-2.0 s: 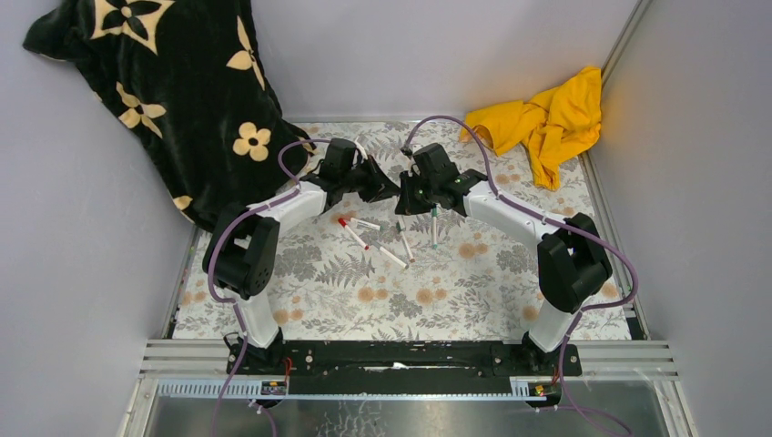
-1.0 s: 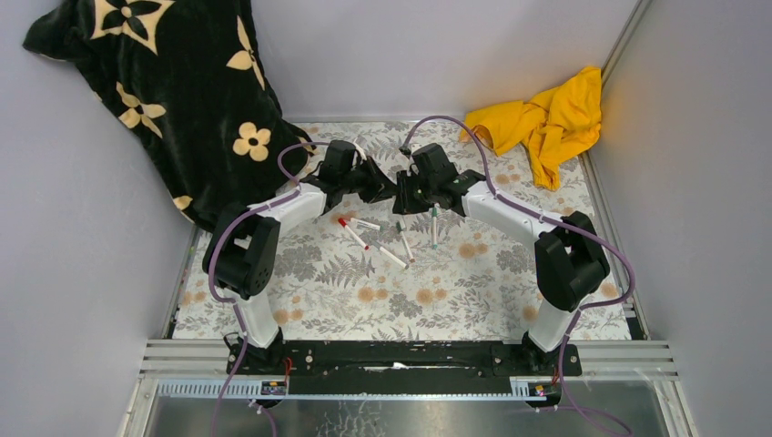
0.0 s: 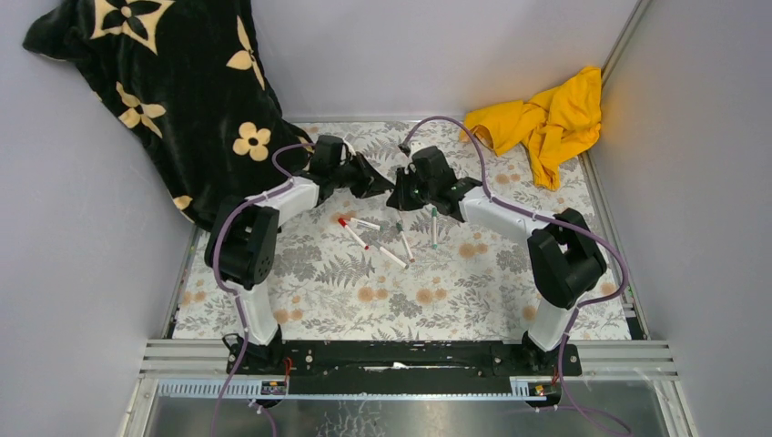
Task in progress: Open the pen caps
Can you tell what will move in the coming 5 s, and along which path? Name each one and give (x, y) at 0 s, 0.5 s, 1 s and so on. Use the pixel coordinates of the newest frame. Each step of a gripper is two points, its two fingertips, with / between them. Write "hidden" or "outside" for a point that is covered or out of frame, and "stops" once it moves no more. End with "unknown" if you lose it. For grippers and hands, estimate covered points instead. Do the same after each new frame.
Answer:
white pen with dark green cap: (397, 211) (410, 223) (442, 206) (455, 194) (457, 188) (458, 185) (458, 185) hidden (458, 185) stops
dark green pen cap: (392, 187) (360, 169) (337, 177) (337, 185) (345, 190) stops
robot's left gripper: (389, 184)/(390, 183) (351, 155)/(352, 154) (330, 179)/(331, 178) (322, 191)/(331, 186) (320, 192)/(329, 186) (319, 188)/(328, 181) (322, 183)/(331, 175) (334, 182)/(347, 172) (337, 181)/(350, 171) (338, 182)/(351, 173) (347, 182)/(362, 169)
robot's right gripper: (392, 206)/(392, 206) (409, 234)/(409, 234) (437, 196)/(437, 196) (465, 197)/(465, 197) (472, 190)/(474, 190) (471, 190)/(479, 190) (471, 178)/(480, 179) (436, 220)/(445, 218) (430, 231)/(439, 229) (431, 234)/(434, 233) (434, 238)/(434, 238)

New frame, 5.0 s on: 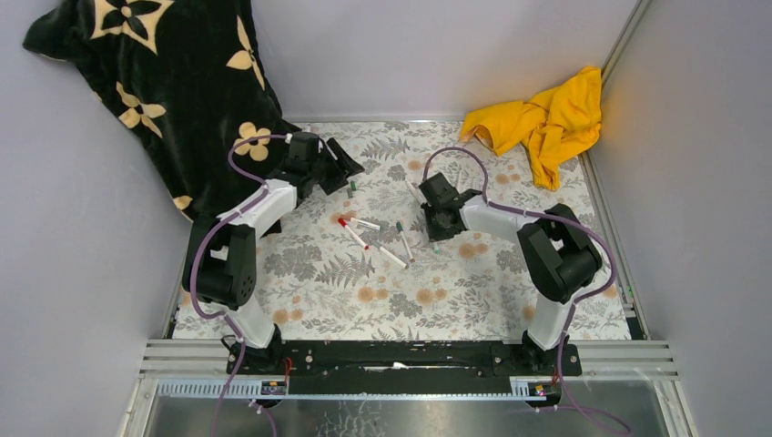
white pen with teal ends: (431, 228) (411, 222) (402, 214) (402, 213) (402, 212) (402, 212) (402, 212) (402, 212) (402, 212) (402, 212) (403, 219)
teal pen cap: hidden (407, 209) (396, 198) (396, 197) hidden hidden hidden hidden hidden hidden (383, 181)
robot's left gripper: (348, 181)/(363, 169) (383, 193)/(396, 182) (394, 196)/(407, 186) (397, 195)/(405, 189) (398, 196)/(403, 192) (398, 199)/(402, 196) (401, 196)/(401, 196) (402, 195)/(402, 195) (403, 195)/(403, 194) (403, 195)/(403, 194) (393, 187)/(393, 186)
robot's right gripper: (435, 238)/(435, 238) (415, 232)/(415, 232) (405, 221)/(405, 221) (401, 218)/(401, 218) (401, 218)/(401, 218) (402, 218)/(402, 218) (402, 218)/(402, 218) (399, 218)/(403, 217) (397, 215)/(402, 214) (399, 212)/(399, 212) (395, 207)/(395, 207)

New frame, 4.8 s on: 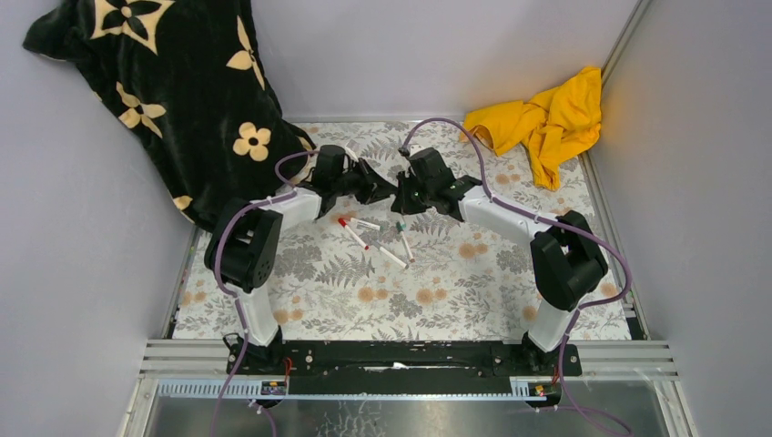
white pen with teal ends: (402, 214) (407, 229) (429, 214) (448, 206) (459, 201) (465, 198) (467, 197) hidden (467, 197) stops
teal pen cap: (394, 191) (362, 163) (348, 178) (341, 189) (338, 194) (338, 194) (338, 194) (338, 194) hidden hidden hidden
robot's left gripper: (395, 189)/(395, 188) (362, 162)/(362, 161) (348, 178)/(348, 177) (335, 189)/(338, 187) (329, 196)/(339, 190) (325, 193)/(337, 184) (324, 190)/(337, 181) (326, 188)/(338, 178) (335, 194)/(347, 184) stops
robot's right gripper: (396, 208)/(396, 208) (404, 229)/(404, 229) (422, 216)/(422, 216) (453, 198)/(453, 198) (462, 193)/(462, 193) (465, 192)/(467, 192) (464, 192)/(471, 193) (444, 191)/(451, 190) (414, 237)/(421, 235) (404, 245)/(411, 242) (407, 245)/(407, 245)

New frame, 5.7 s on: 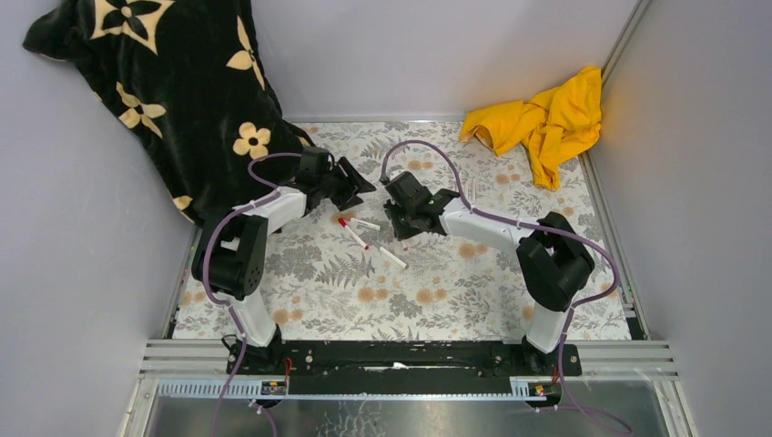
white pen with green cap: (397, 231) (389, 221) (386, 218) (388, 217) (389, 216) (390, 216) (390, 216) (391, 215) (405, 230) (425, 219) (438, 203)
green pen cap: (388, 214) (379, 206) (376, 202) hidden hidden hidden hidden hidden (356, 177) (341, 185) (332, 193)
robot's left gripper: (363, 199)/(375, 188) (378, 205)/(389, 194) (380, 204)/(388, 196) (385, 201)/(390, 195) (387, 199)/(388, 198) (388, 199)/(389, 198) (392, 197)/(393, 196) (388, 192)/(389, 190) (355, 169)/(356, 168) (335, 183)/(336, 182) (321, 195)/(328, 189)
robot's right gripper: (399, 233)/(399, 233) (389, 223)/(389, 223) (388, 221)/(388, 221) (389, 219)/(389, 219) (390, 217)/(390, 217) (388, 218)/(391, 217) (388, 217)/(392, 215) (387, 213)/(390, 212) (405, 239)/(407, 239) (428, 214)/(430, 214) (439, 196)/(442, 195)

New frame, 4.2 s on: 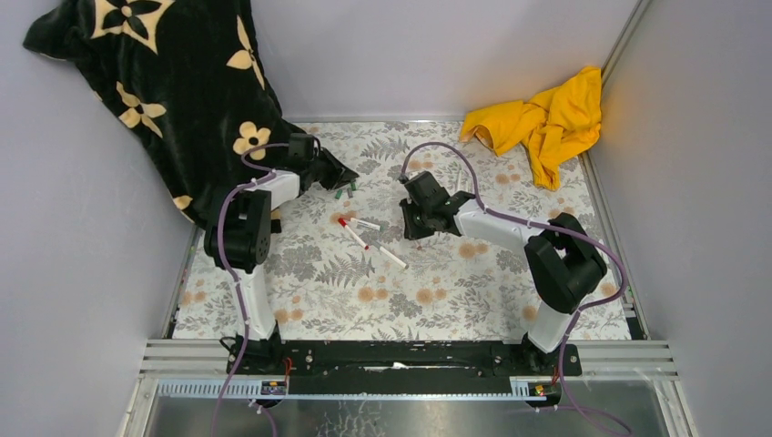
white pen with green cap: (410, 235) (435, 208) (439, 203) (442, 201) (445, 199) (445, 199) hidden hidden hidden hidden hidden
green pen cap: (356, 177) (332, 190) stops
robot's left gripper: (354, 176)/(354, 175) (326, 189)/(331, 185) (320, 197)/(328, 191) (316, 192)/(327, 183) (318, 191)/(329, 179) (313, 205)/(326, 187) (307, 207)/(318, 187) (303, 203)/(313, 182) (300, 203)/(309, 183) (300, 206)/(309, 185) (329, 208)/(340, 188)
robot's right gripper: (408, 235)/(410, 234) (435, 204)/(438, 203) (443, 191)/(445, 190) (442, 193)/(448, 192) (427, 191)/(434, 188) (386, 202)/(392, 197) (368, 218)/(374, 212) (364, 226)/(370, 220) (369, 223)/(369, 222) (376, 229)/(376, 229) (374, 221)/(374, 221)

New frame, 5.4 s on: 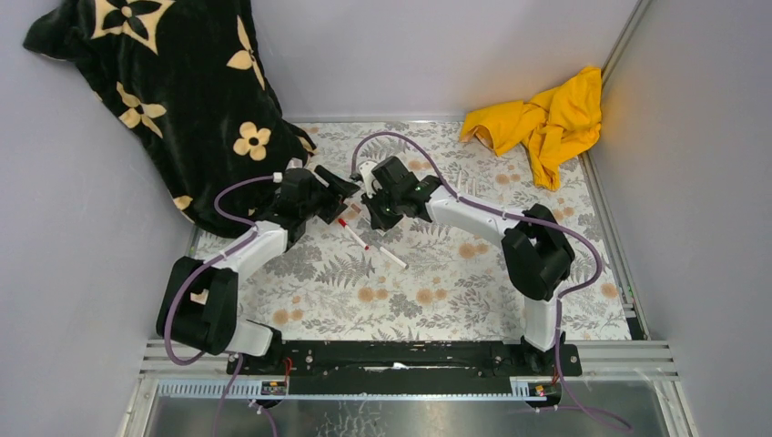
white pen with brown cap: (372, 220) (373, 218) (375, 217) (377, 215) (379, 215) (380, 215) (383, 215) (393, 218) (406, 226) (420, 217) (429, 207)
brown pen cap: (357, 206) (358, 205) (359, 203) (363, 201) (367, 200) (369, 200) (374, 197) (377, 188) (353, 175) (338, 181) (333, 190)
robot's left gripper: (347, 204)/(358, 187) (355, 202)/(363, 190) (362, 202)/(367, 195) (365, 200)/(367, 198) (368, 200)/(370, 198) (372, 201)/(374, 199) (375, 197)/(376, 195) (378, 190)/(379, 188) (344, 164)/(346, 162) (325, 191)/(327, 189) (319, 198)/(327, 192)
robot's right gripper: (375, 225)/(375, 225) (373, 222)/(373, 222) (377, 219)/(377, 219) (378, 218)/(378, 218) (377, 220)/(380, 217) (376, 220)/(380, 217) (380, 215)/(380, 215) (388, 210)/(388, 210) (403, 226)/(403, 226) (427, 204)/(427, 204) (436, 195)/(436, 195)

